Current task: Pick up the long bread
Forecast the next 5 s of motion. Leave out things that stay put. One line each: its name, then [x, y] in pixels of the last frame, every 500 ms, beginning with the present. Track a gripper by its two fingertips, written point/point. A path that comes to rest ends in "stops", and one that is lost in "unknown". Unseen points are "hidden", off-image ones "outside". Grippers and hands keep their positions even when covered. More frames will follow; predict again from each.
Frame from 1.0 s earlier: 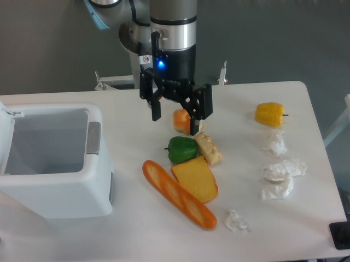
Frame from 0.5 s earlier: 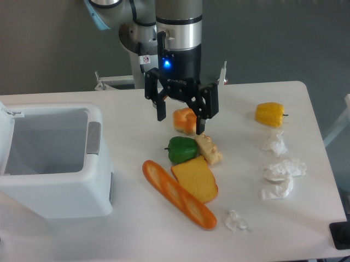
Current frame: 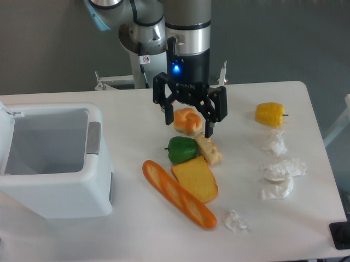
gripper: [207, 135]/[171, 123] [207, 142]/[171, 130] [223, 138]/[185, 133] [244, 131]/[208, 137] [233, 137]/[204, 152] [220, 157]/[195, 171] [221, 169]/[199, 185] [215, 183]/[193, 199] [214, 194]/[192, 209] [208, 200]/[186, 215] [208, 202]/[186, 217]

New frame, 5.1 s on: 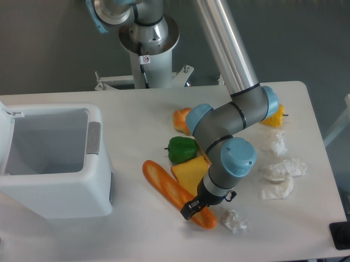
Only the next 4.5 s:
long baguette bread: [179, 195] [179, 195] [179, 195] [177, 195] [175, 193] [182, 186] [188, 179] [189, 171] [169, 162] [171, 158]
gripper: [207, 203]/[186, 217] [206, 205]/[190, 216] [205, 206]/[191, 217] [197, 211]/[194, 213] [190, 211]/[189, 211] [195, 200]/[194, 201] [204, 188]/[203, 189] [196, 182]/[195, 182] [171, 176]/[171, 176] [170, 172]/[170, 172]

